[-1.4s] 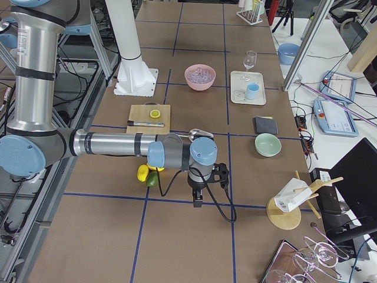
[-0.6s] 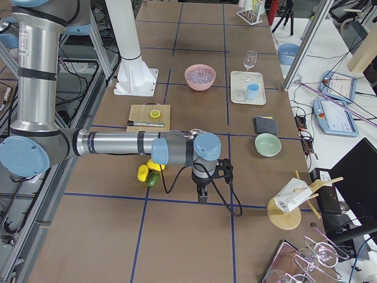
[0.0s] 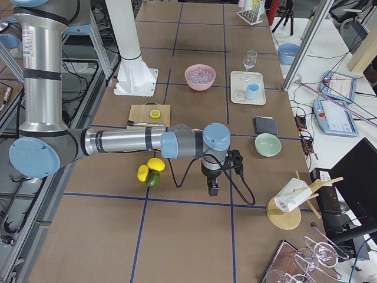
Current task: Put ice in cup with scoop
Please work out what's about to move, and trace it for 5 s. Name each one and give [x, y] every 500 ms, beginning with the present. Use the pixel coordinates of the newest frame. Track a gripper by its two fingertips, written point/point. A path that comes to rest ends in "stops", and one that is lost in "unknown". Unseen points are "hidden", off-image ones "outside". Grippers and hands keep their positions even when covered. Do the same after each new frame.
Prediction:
robot's left gripper: outside outside [230, 9]/[223, 12] [226, 30]/[215, 32] [217, 47]/[205, 47] [211, 59]/[199, 59] [210, 63]/[198, 63] [209, 66]/[197, 65] [206, 72]/[193, 72] stops
robot's right gripper: [207, 173]/[211, 193] [213, 166]/[217, 186] [216, 162]/[221, 180] [217, 158]/[223, 176] [214, 149]/[220, 166] [212, 136]/[214, 152] [201, 124]/[201, 138] [191, 125]/[191, 138] [189, 125]/[188, 138] [189, 124]/[188, 138] [186, 126]/[185, 139]

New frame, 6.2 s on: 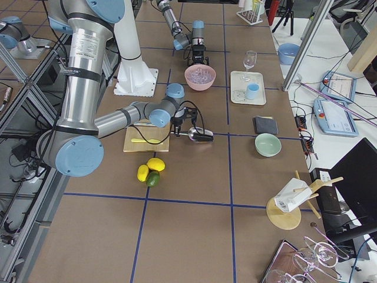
metal ice scoop: [198, 135] [198, 126] [197, 117] [193, 105] [193, 94] [193, 83] [192, 75] stops
robot's right gripper: [178, 133]/[178, 136] [180, 128]/[181, 131] [181, 125]/[182, 127] [178, 114]/[180, 116] [177, 93]/[180, 95] [180, 78]/[183, 79] [182, 75]/[185, 76] [182, 74]/[185, 75] [183, 73]/[186, 73] stops

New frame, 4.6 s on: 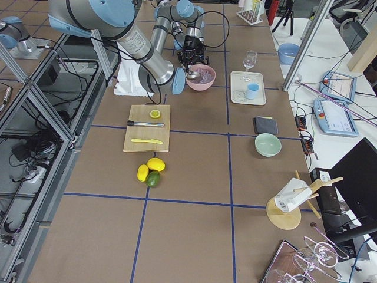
metal ice scoop: [193, 75] [195, 76] [196, 77] [196, 77] [197, 77] [198, 77] [198, 77] [198, 76] [200, 71] [208, 70] [227, 75]
robot's right gripper: [183, 72]/[186, 73] [185, 74]/[188, 74] [186, 77]/[189, 77] [187, 80]/[190, 80] [187, 83]/[190, 83] [188, 85]/[190, 86] [188, 87]/[191, 88] [187, 87]/[190, 87] [187, 82]/[190, 83] [193, 76]/[195, 77] [211, 80]/[214, 81]

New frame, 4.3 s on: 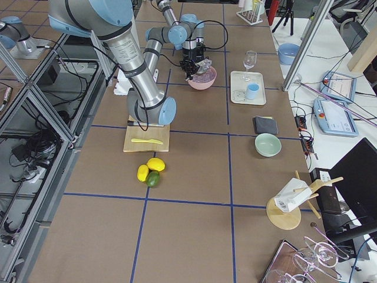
metal ice scoop: [201, 68] [220, 73] [240, 79] [246, 84] [247, 88] [244, 87] [245, 85] [245, 83] [247, 81] [248, 79] [241, 83]
robot's right gripper: [189, 78]/[192, 79] [204, 77]/[206, 79] [225, 85]/[227, 87] [233, 94]/[236, 95] [233, 94]/[235, 95] [232, 89]/[235, 90] [232, 86]/[236, 88] [234, 85]/[238, 86] [235, 84]/[238, 86] [233, 79]/[235, 81] [227, 75]/[229, 77]

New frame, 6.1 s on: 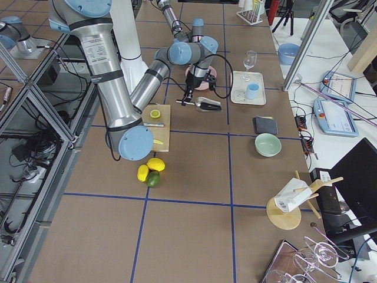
metal ice scoop: [205, 105] [201, 119] [197, 133] stops
robot's left gripper: [205, 71]/[193, 71] [205, 71]/[192, 71] [204, 71]/[192, 71] [204, 71]/[192, 71] [205, 71]/[193, 71] [206, 71]/[193, 71] [206, 70]/[194, 70] [207, 69]/[195, 70] [216, 61]/[205, 63] [228, 45]/[218, 48] [233, 20]/[225, 24]
robot's right gripper: [183, 103]/[183, 106] [177, 122]/[177, 125] [178, 131]/[177, 133] [178, 130]/[177, 135] [184, 122]/[181, 134] [203, 120]/[202, 134] [212, 141]/[215, 157] [195, 169]/[200, 188] [189, 175]/[192, 195] stops

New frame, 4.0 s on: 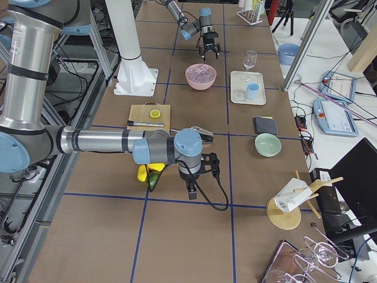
robot's left gripper: [217, 60]/[206, 62] [228, 43]/[219, 47] [233, 18]/[225, 22] outside/[226, 5] outside outside stops
robot's right gripper: [189, 175]/[192, 195] [192, 175]/[195, 195] [191, 176]/[195, 196] [191, 179]/[194, 199] [190, 180]/[193, 201] [190, 181]/[192, 201] [189, 181]/[192, 202] stops

